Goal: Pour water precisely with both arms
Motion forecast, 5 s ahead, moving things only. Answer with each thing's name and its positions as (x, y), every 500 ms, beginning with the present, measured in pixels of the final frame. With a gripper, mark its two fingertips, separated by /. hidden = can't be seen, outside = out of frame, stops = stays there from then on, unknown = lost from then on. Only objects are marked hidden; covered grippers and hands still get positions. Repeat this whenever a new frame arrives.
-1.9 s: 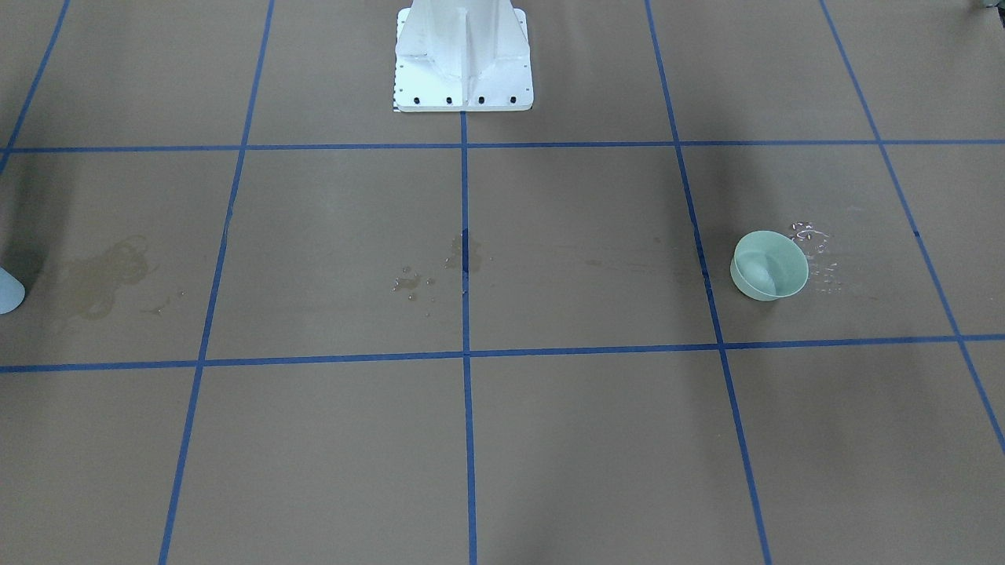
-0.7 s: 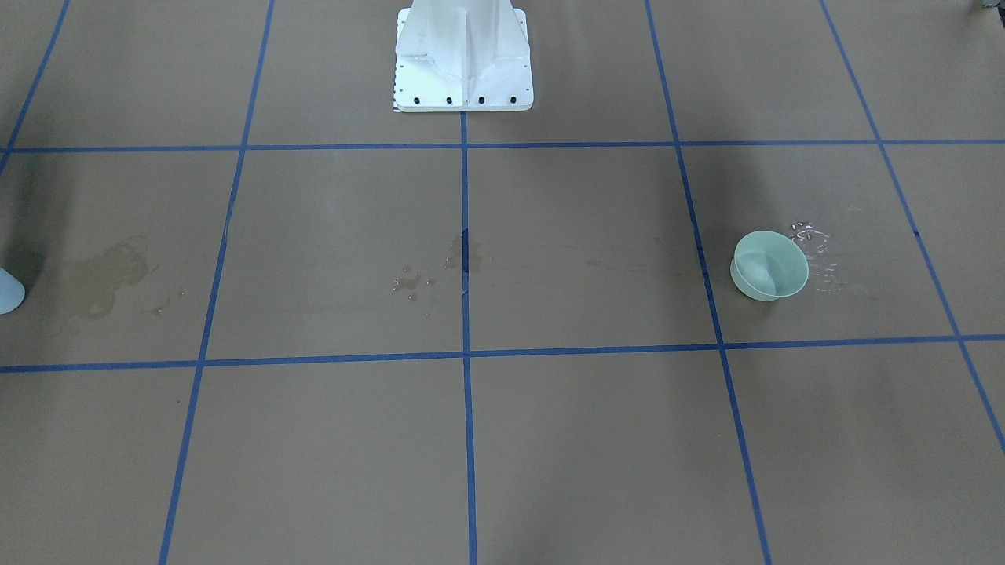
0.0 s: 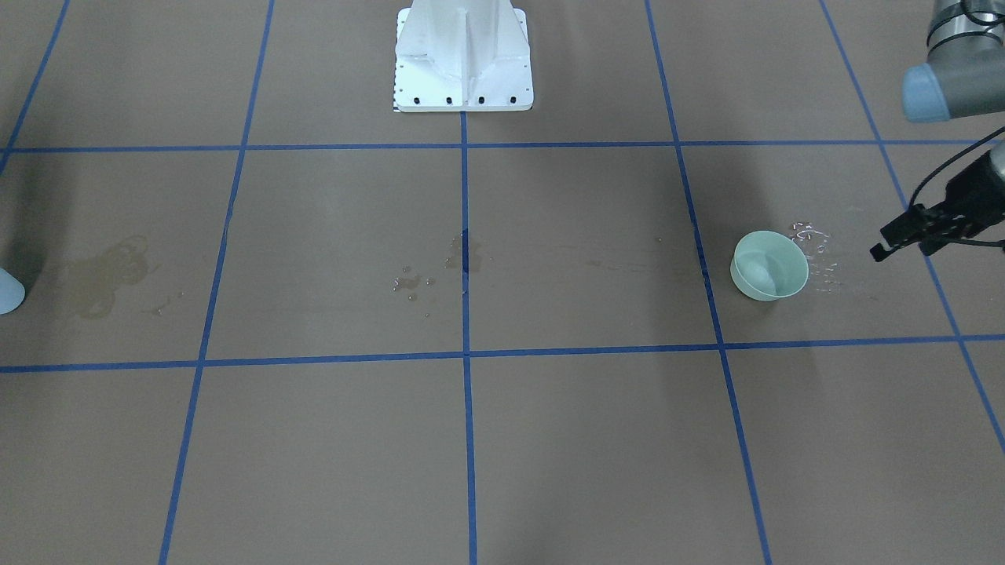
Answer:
pale green bowl: (769, 265) (769, 265) (769, 263) (768, 261) (766, 258) (786, 269) (702, 285) (596, 302) (489, 319) (470, 322) (470, 322)
robot's left gripper: (915, 252)/(868, 256) (839, 252)/(793, 256) (823, 255)/(778, 260) (810, 259)/(779, 263) (792, 255)/(790, 256) (818, 262)/(816, 262) (709, 267)/(707, 268) (529, 277)/(527, 278) (500, 303)/(497, 304) (502, 293)/(483, 303) (537, 265)/(485, 292)

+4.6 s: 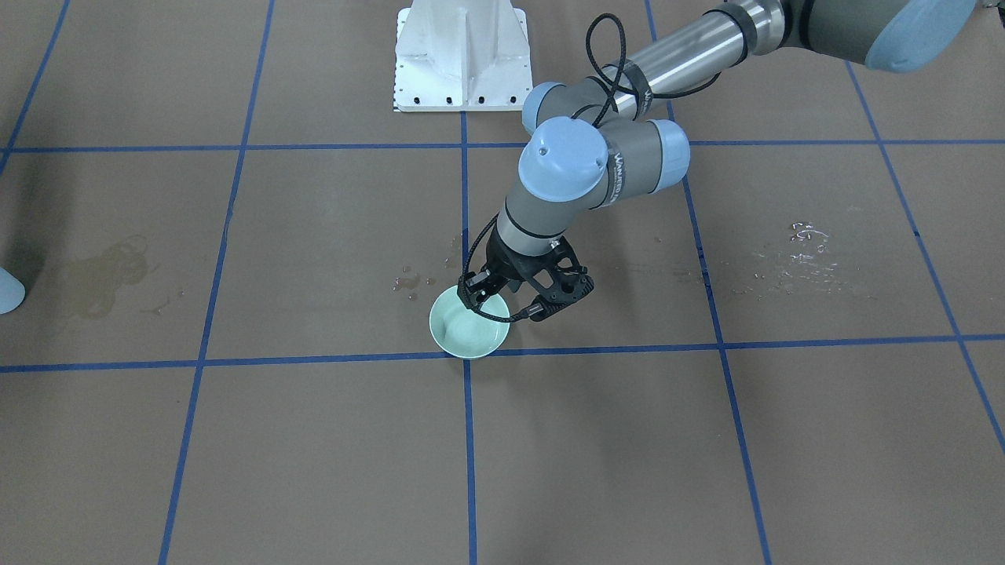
robot's left gripper: (509, 288)/(477, 304) (541, 260)/(488, 287) (550, 255)/(496, 282) (555, 254)/(502, 282) (561, 255)/(510, 283) (565, 256)/(515, 284) (567, 256)/(518, 284) (573, 255)/(524, 283) stops
robot's right gripper: outside outside outside outside outside (5, 233)/outside (1, 250)/outside (1, 267)/outside (9, 272)/outside (22, 277)/outside (35, 281)/outside

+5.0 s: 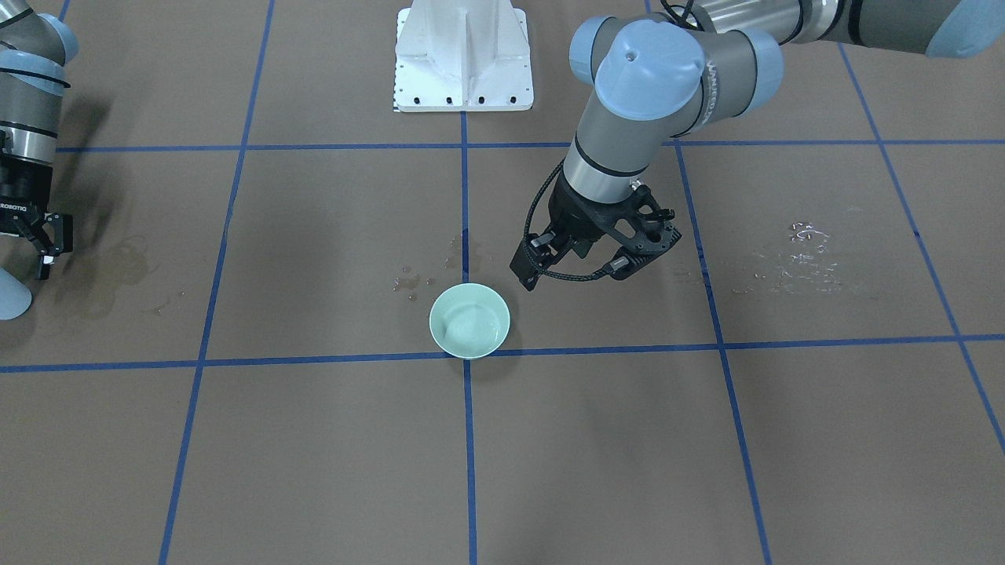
light blue cup: (6, 293) (6, 293) (5, 293) (4, 298) (3, 305) (2, 313) (12, 319) (21, 324) (122, 300) (244, 272) (366, 244)
robot's left gripper: (577, 254)/(528, 282) (575, 253)/(526, 281) (577, 254)/(528, 282) (579, 255)/(530, 283) (577, 254)/(528, 282) (573, 248)/(524, 276) (597, 231)/(543, 250) (694, 218)/(636, 228) (751, 208)/(691, 215) (807, 205)/(745, 209) (815, 206)/(752, 211)
robot's right gripper: (35, 281)/outside (23, 284)/outside (16, 292)/outside (8, 302)/outside (6, 314)/outside outside outside (57, 337)/outside (142, 309)/(82, 338) (268, 293)/(220, 324) (385, 264)/(342, 291)

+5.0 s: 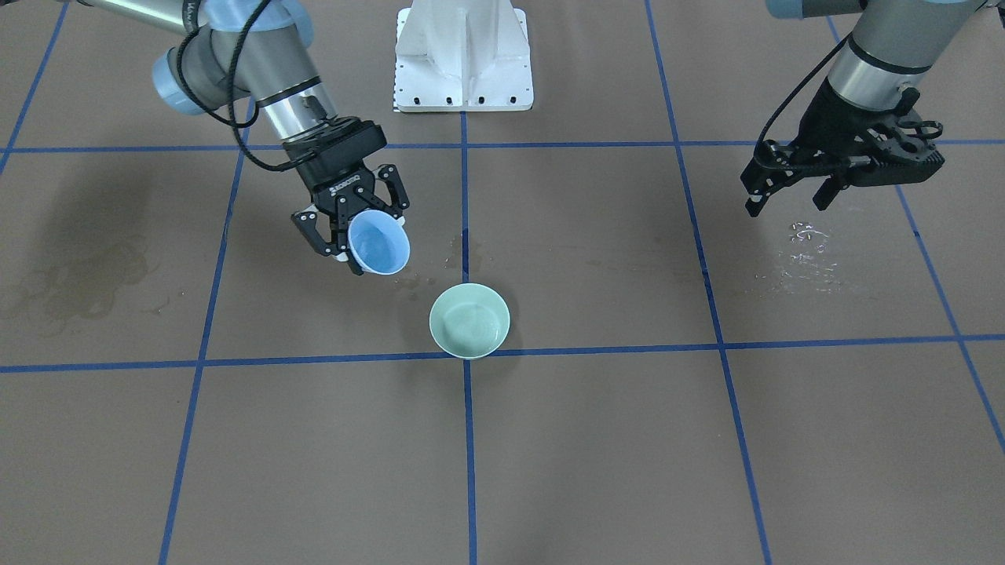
light blue cup: (377, 242) (404, 249) (430, 257) (441, 276) (440, 279) (438, 275) (438, 270) (439, 267) (445, 268) (451, 268) (373, 255)
robot's right gripper: (395, 261)/(353, 287) (447, 256)/(408, 279) (444, 265)/(408, 288) (447, 274)/(414, 297) (448, 285)/(416, 308) (454, 279)/(423, 302) (449, 274)/(419, 296) (450, 273)/(422, 295) (460, 268)/(431, 290) (463, 274)/(428, 297) (426, 269)/(380, 290)

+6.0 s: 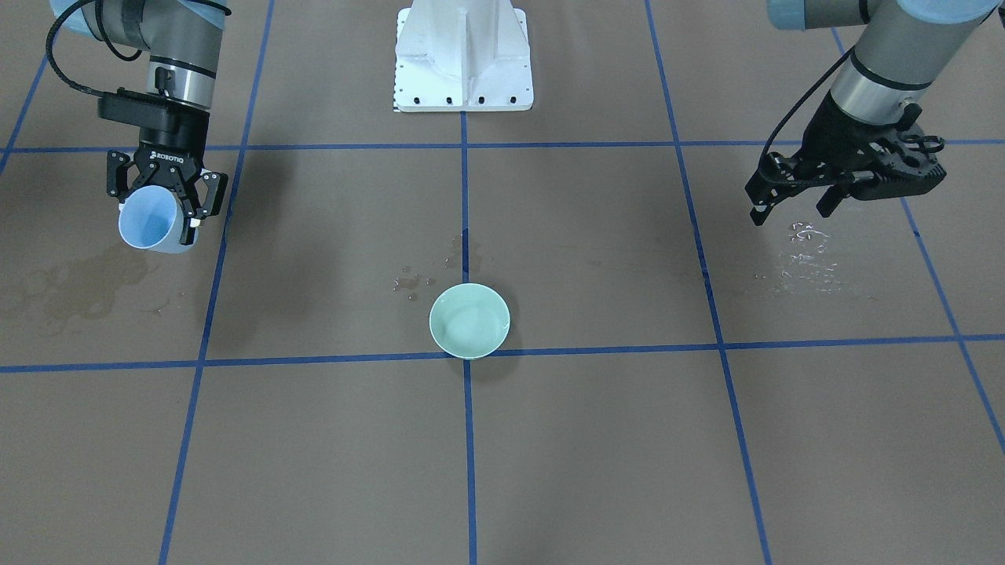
robot's left gripper: (819, 214)/(757, 220) (818, 214)/(756, 220) (819, 215)/(757, 221) (818, 216)/(756, 222) (818, 216)/(756, 223) (817, 217)/(755, 224) (817, 218)/(755, 224) (816, 218)/(755, 224) (815, 218)/(754, 224) (798, 225)/(736, 231) (636, 251)/(575, 259)
robot's right gripper: (187, 252)/(136, 242) (161, 233)/(115, 221) (178, 230)/(135, 220) (175, 231)/(132, 222) (174, 233)/(124, 222) (179, 230)/(122, 218) (175, 226)/(117, 214) (170, 215)/(110, 204) (162, 200)/(97, 188) (130, 206)/(52, 189) (76, 219)/outside

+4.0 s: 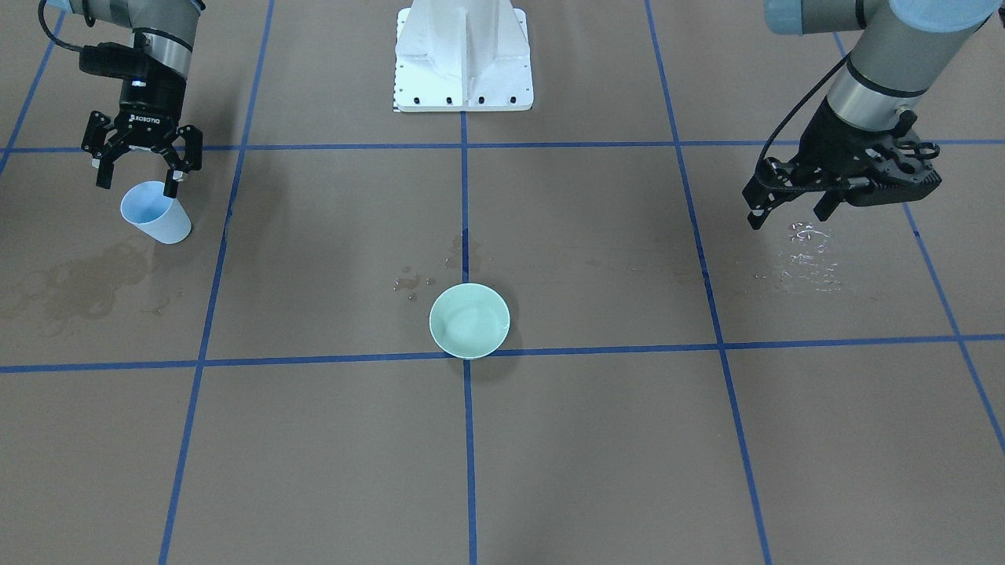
pale green bowl: (470, 322) (470, 322) (470, 322) (470, 322) (470, 322) (470, 322) (470, 322) (465, 332) (555, 301) (655, 265) (724, 243)
robot's left gripper: (815, 218)/(754, 224) (803, 223)/(741, 229) (651, 247)/(590, 255) (562, 298)/(504, 308) (538, 307)/(484, 316) (528, 310)/(478, 318) (510, 324)/(493, 327) (502, 329)/(500, 329) (550, 307)/(548, 307) (693, 269)/(691, 269) (776, 259)/(775, 259)
robot's right gripper: (164, 200)/(100, 189) (133, 206)/(56, 189) (82, 217)/outside (41, 255)/outside outside outside outside outside outside outside outside

